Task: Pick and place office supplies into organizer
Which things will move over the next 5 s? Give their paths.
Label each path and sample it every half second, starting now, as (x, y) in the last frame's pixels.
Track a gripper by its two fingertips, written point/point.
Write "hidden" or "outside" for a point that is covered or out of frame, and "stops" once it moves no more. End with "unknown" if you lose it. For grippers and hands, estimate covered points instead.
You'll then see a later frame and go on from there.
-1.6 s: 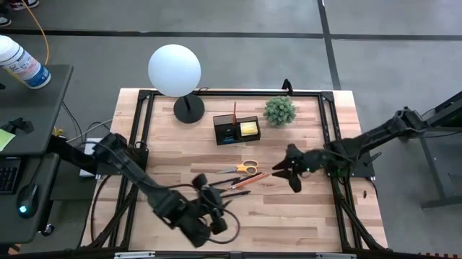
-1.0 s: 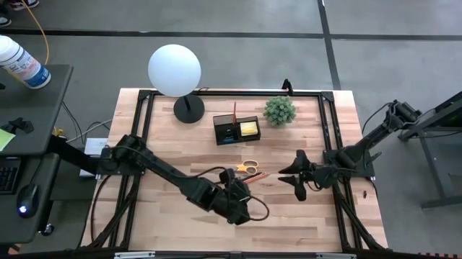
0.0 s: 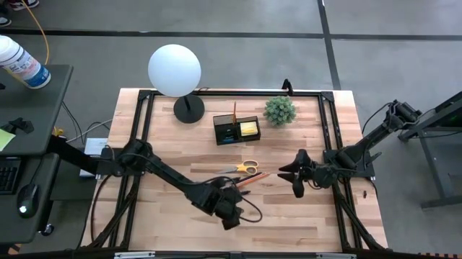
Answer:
robot's left gripper: (232, 200)/(235, 207) (225, 185)/(230, 191) (230, 190)/(233, 196) (232, 189)/(235, 195) (232, 190)/(235, 197) (232, 189)/(234, 196) (231, 191)/(234, 197) (228, 192)/(229, 196) (229, 191)/(230, 194) stops

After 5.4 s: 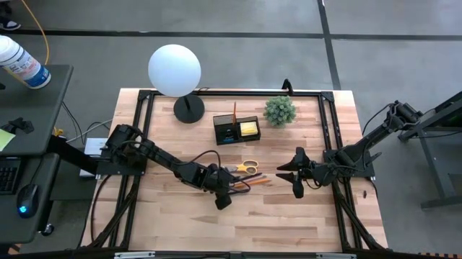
robot's left gripper: (227, 188)/(228, 191) (227, 188)/(228, 191) (228, 187)/(229, 190) (229, 187)/(230, 190) (230, 184)/(231, 187) (233, 187)/(234, 190) (231, 188)/(232, 191) (229, 189)/(230, 192) (230, 190)/(230, 190) (231, 188)/(231, 189) (237, 186)/(237, 186)

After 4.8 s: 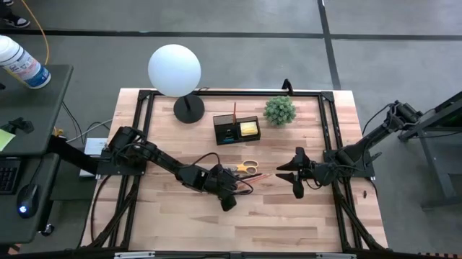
orange pencil: (253, 180) (243, 170) (259, 151) (266, 141) stops
robot's left gripper: (236, 188)/(236, 189) (239, 178)/(239, 178) (245, 164)/(245, 164) (251, 159)/(251, 159) (251, 160)/(251, 160) (251, 160)/(251, 160) (252, 160)/(252, 160) (252, 161)/(252, 161) (251, 159)/(252, 162) (250, 158)/(252, 164) (247, 158)/(251, 167)
robot's right gripper: (275, 175)/(276, 170) (287, 158)/(288, 152) (289, 153)/(290, 148) (287, 145)/(285, 139) (281, 139)/(277, 130) (275, 138)/(270, 129) (268, 137)/(266, 133) (267, 136)/(266, 135) stops

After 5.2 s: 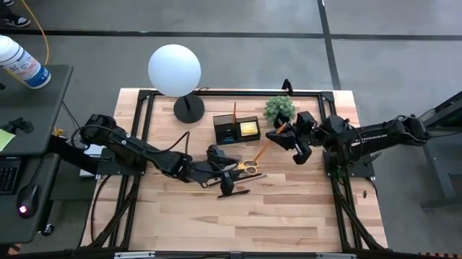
orange pencil: (269, 142) (247, 130) (232, 120) (229, 119) (226, 122) (224, 122) (222, 122) stops
robot's left gripper: (240, 162)/(244, 170) (228, 178)/(232, 185) (228, 179)/(231, 186) (227, 179)/(230, 186) (227, 179)/(230, 186) (227, 179)/(230, 186) (225, 182)/(228, 188) (227, 192)/(230, 199) (229, 194)/(232, 200) (229, 196)/(231, 203) (228, 199)/(230, 205)
robot's right gripper: (267, 135)/(267, 135) (243, 122)/(243, 122) (221, 111)/(221, 110) (220, 110)/(220, 109) (221, 111)/(221, 110) (221, 110)/(222, 107) (238, 120)/(237, 118) (262, 165)/(262, 164) (270, 174)/(270, 173) (276, 173)/(275, 167) (273, 174)/(272, 168)

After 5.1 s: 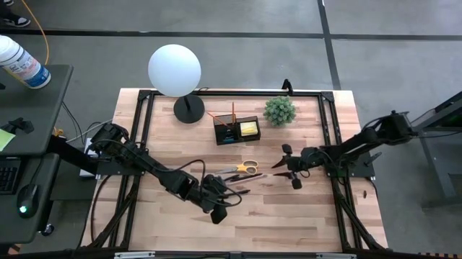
pale pink pencil: (248, 182) (248, 182) (248, 182) (248, 182) (248, 181) (248, 167) (249, 150) (252, 134) (254, 124) stops
robot's left gripper: (228, 199)/(230, 205) (228, 199)/(230, 205) (228, 199)/(230, 205) (228, 198)/(230, 205) (228, 199)/(230, 205) (226, 204)/(228, 211) (234, 192)/(236, 198) (236, 156)/(241, 161) (239, 127)/(243, 132) (243, 118)/(245, 124) (244, 118)/(246, 126)
robot's right gripper: (272, 175)/(271, 169) (270, 177)/(269, 171) (265, 180)/(264, 174) (265, 179)/(264, 174) (265, 176)/(265, 176) (264, 176)/(264, 175) (265, 160)/(265, 159) (269, 142)/(269, 141) (271, 135)/(271, 135) stops

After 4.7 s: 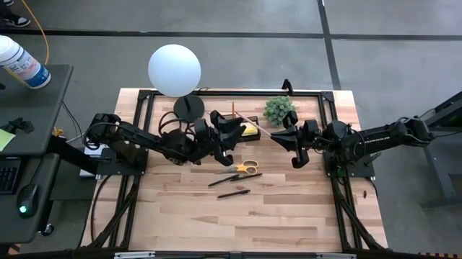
pale pink pencil: (254, 124) (254, 124) (254, 124) (254, 123) (254, 123) (254, 123) (252, 121) (245, 116) (234, 115) (224, 114) (221, 114)
robot's left gripper: (244, 118)/(246, 125) (245, 119)/(246, 127) (251, 113)/(253, 121) (254, 112)/(256, 119) (256, 115)/(256, 117) (255, 115)/(256, 116) (255, 113)/(255, 114) (256, 115)/(256, 116) (239, 109)/(240, 110) (227, 105)/(228, 106) (221, 106)/(221, 106)
robot's right gripper: (271, 136)/(271, 135) (271, 136)/(271, 135) (271, 136)/(271, 135) (271, 136)/(271, 135) (271, 135)/(271, 135) (271, 137)/(271, 136) (271, 142)/(269, 133) (270, 146)/(268, 136) (279, 144)/(277, 136) stops

